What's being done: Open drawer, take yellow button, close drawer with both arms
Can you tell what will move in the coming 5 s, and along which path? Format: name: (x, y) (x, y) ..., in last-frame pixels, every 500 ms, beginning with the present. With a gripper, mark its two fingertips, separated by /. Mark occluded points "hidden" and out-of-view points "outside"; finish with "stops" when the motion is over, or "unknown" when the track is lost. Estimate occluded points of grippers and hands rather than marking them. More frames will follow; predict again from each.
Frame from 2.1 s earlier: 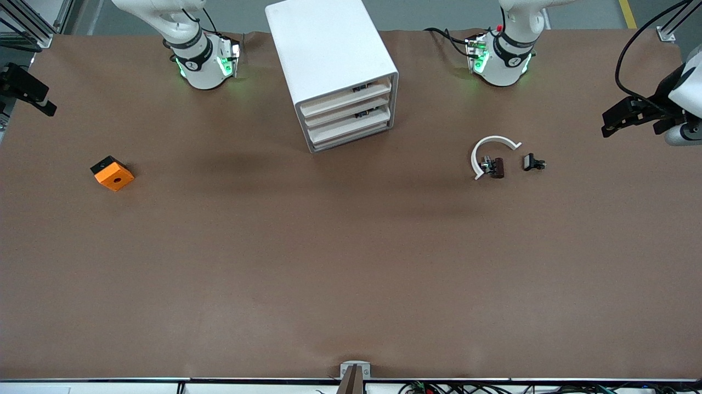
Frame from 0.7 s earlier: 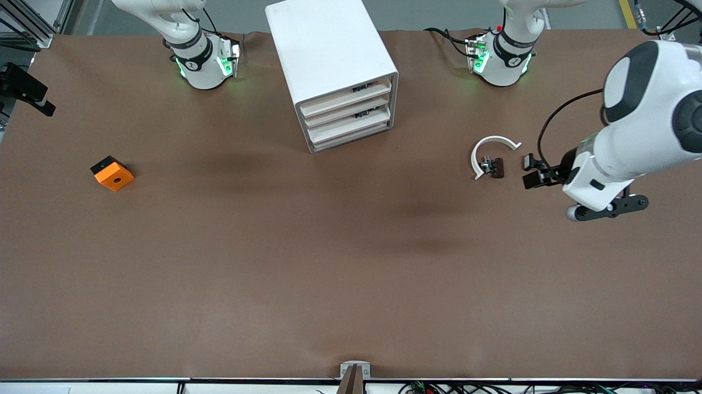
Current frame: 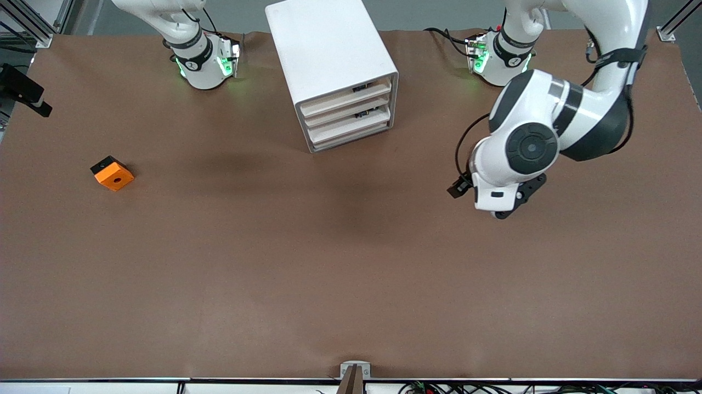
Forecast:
robot's left gripper: (457, 184)/(483, 159) (435, 184)/(451, 154) (429, 187)/(433, 154) (404, 176)/(407, 145) (381, 162)/(378, 134) (362, 150)/(358, 123) (350, 141)/(347, 119) (348, 130)/(345, 110) (346, 125)/(343, 106) (340, 115)/(338, 99) (339, 104)/(337, 96)
robot's right gripper: (1, 111)/(49, 114) (29, 142)/(73, 145) (34, 150)/(77, 153) (43, 159)/(85, 162) (43, 159)/(85, 162) (43, 159)/(85, 162) (47, 158)/(88, 162) (55, 158)/(95, 163) (56, 158)/(97, 163) (67, 160)/(93, 163) (82, 162)/(82, 162)

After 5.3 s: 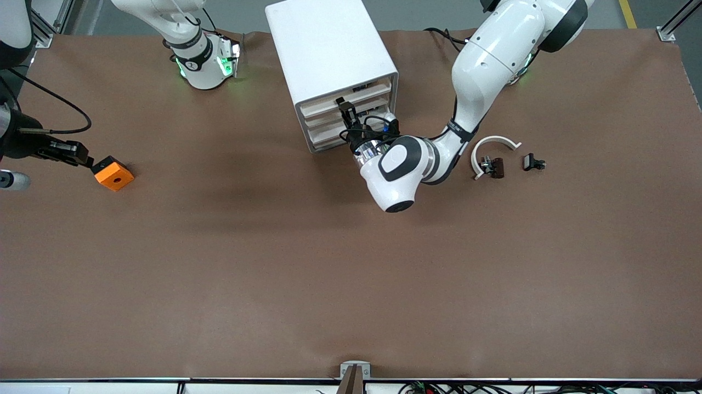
white drawer: (337, 68) (339, 75) (347, 96) (352, 113) stops
yellow button with black body: (364, 86) (368, 90) (378, 107) (382, 124) (382, 127) (382, 128) (382, 128) (382, 128) (382, 128) (379, 129) (374, 132)
robot's left gripper: (339, 101)/(338, 97) (343, 108)/(342, 105) (353, 130)/(352, 127) (355, 151)/(353, 147) (356, 167)/(351, 154) (398, 204)/(389, 180) (433, 217)/(431, 183) (457, 223)/(467, 189) (470, 223)/(491, 191) (489, 218)/(519, 192) (506, 212)/(541, 192)
robot's right gripper: (80, 162)/(91, 163) (102, 152)/(136, 166) (164, 134)/(195, 157) (228, 116)/(252, 144) (288, 111)/(309, 139) (317, 108)/(335, 136) (344, 115)/(359, 144) (356, 118)/(372, 146) (365, 113)/(381, 141) (372, 120)/(380, 133) (374, 122)/(382, 134)

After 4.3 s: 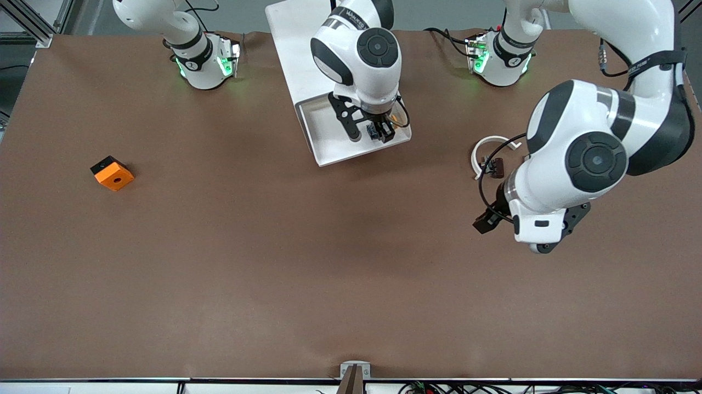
white drawer: (353, 116) (353, 116) (353, 116) (353, 116) (353, 116) (353, 116) (353, 115) (348, 101) (341, 80) (337, 69) (337, 68)
yellow button with black body: (382, 128) (376, 131) (370, 133) (336, 154) (267, 186) (200, 212) (159, 218) (140, 224) (135, 230) (141, 238) (140, 247)
robot's left gripper: (481, 220)/(509, 193) (495, 215)/(527, 191) (520, 206)/(557, 189) (506, 202)/(544, 189) (448, 190)/(484, 183) (392, 177)/(425, 168) (367, 165)/(398, 156) (350, 143)/(380, 133) (338, 122)/(367, 114) (336, 115)/(365, 106) (359, 154)/(387, 140)
robot's right gripper: (369, 115)/(381, 136) (373, 121)/(380, 133) (368, 128)/(377, 140) (323, 153)/(336, 161) (255, 194)/(270, 199) (189, 220)/(205, 222) (150, 225)/(164, 227) (125, 232)/(139, 234) (127, 235)/(140, 236) (134, 244)/(147, 245) (132, 252)/(145, 253)

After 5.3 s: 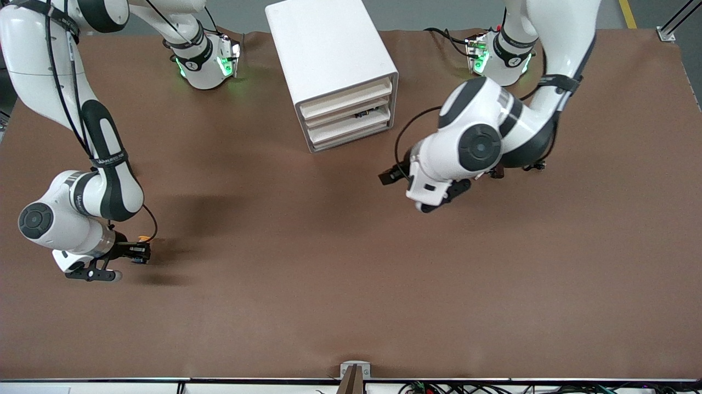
robot's left gripper: (386, 174)/(415, 158) (432, 197)/(464, 182) (496, 211)/(532, 202) (536, 212)/(577, 204) (589, 201)/(637, 200) (607, 181)/(658, 179) (608, 153)/(658, 151) (586, 133)/(633, 130) (570, 121)/(616, 117) (588, 118)/(636, 114) (597, 115)/(647, 111)
robot's right gripper: (133, 255)/(146, 256) (138, 256)/(150, 256) (128, 259)/(152, 260) (112, 251)/(142, 253) (94, 221)/(128, 222) (78, 191)/(116, 192) (61, 164)/(101, 165) (52, 161)/(94, 163) (51, 148)/(93, 154) (21, 123)/(67, 126) (19, 122)/(63, 126)

